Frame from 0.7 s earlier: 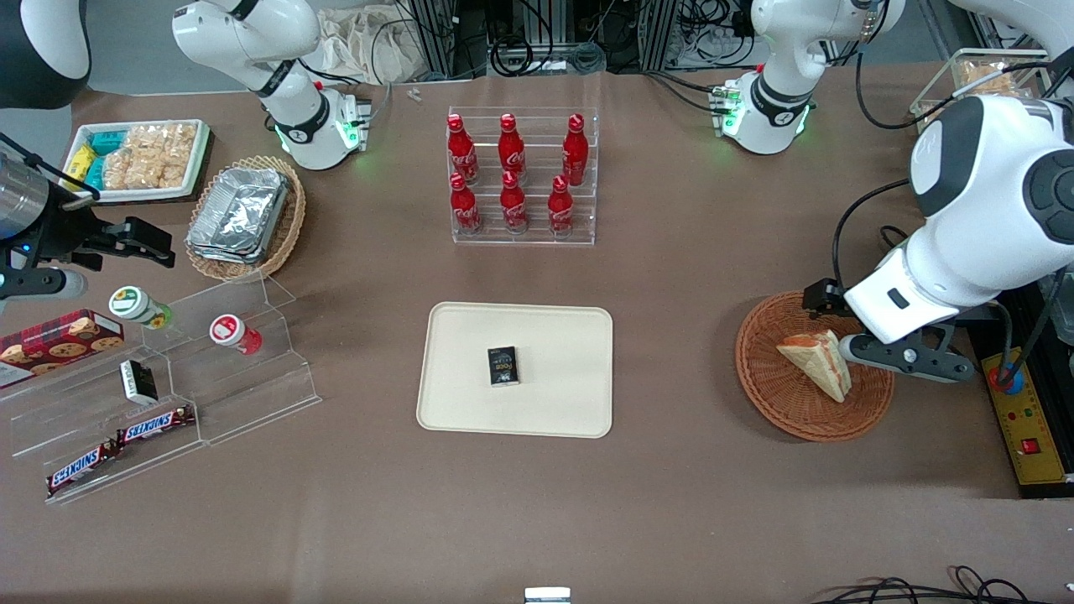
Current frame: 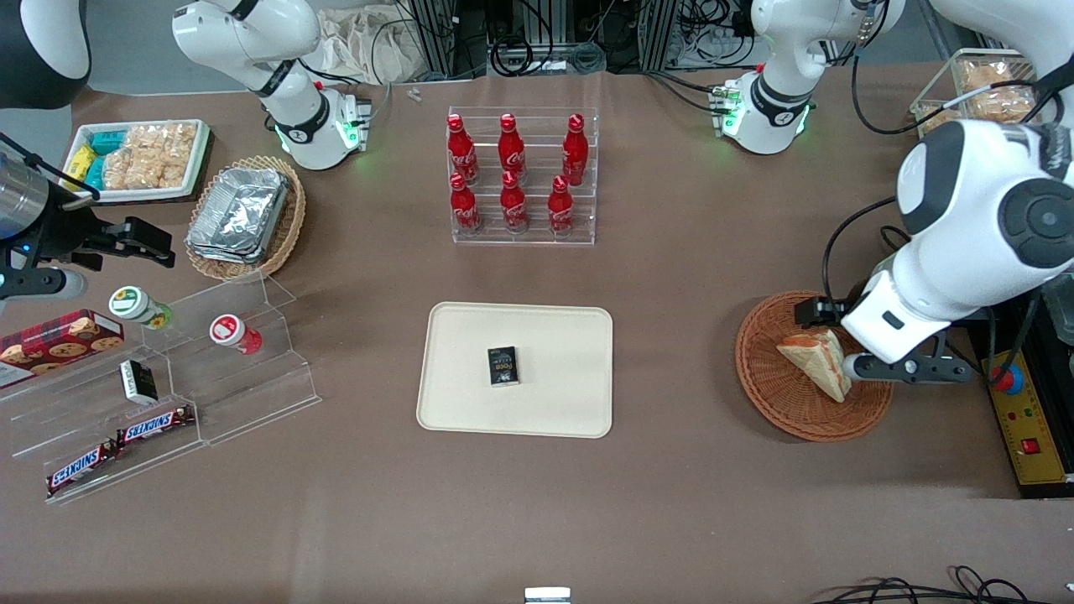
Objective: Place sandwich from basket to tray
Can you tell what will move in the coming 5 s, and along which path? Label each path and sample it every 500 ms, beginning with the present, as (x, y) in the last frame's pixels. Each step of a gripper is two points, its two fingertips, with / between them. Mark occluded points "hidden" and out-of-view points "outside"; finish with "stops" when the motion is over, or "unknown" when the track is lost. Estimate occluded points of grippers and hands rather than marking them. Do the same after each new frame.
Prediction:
wrapped triangular sandwich: (817, 361) (817, 361) (817, 361) (817, 361) (817, 362) (814, 368) (816, 352) (720, 349) hidden hidden hidden
gripper: (804, 334)/(866, 335) (792, 366)/(840, 345) (828, 366)/(866, 337) (825, 362)/(860, 333) (811, 370)/(840, 340) (811, 373)/(823, 360) (820, 351)/(830, 344) (638, 349)/(650, 346) (564, 362)/(574, 361) (575, 370)/(585, 370) (569, 377)/(600, 375)

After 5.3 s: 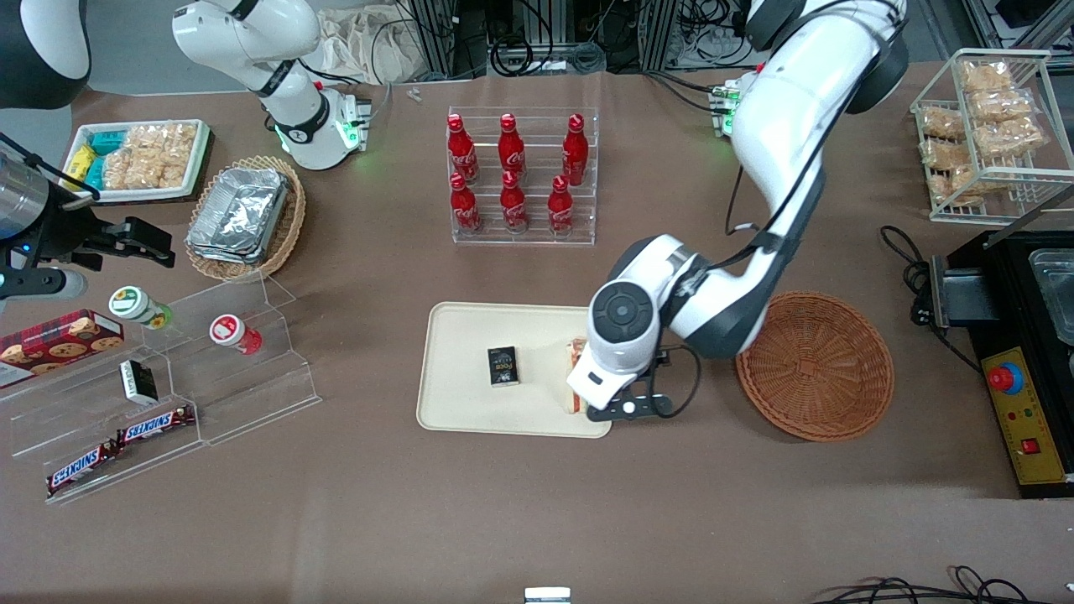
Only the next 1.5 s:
gripper: (600, 380)/(650, 374) (699, 346)/(759, 347) (782, 305)/(844, 313) (822, 289)/(887, 302)

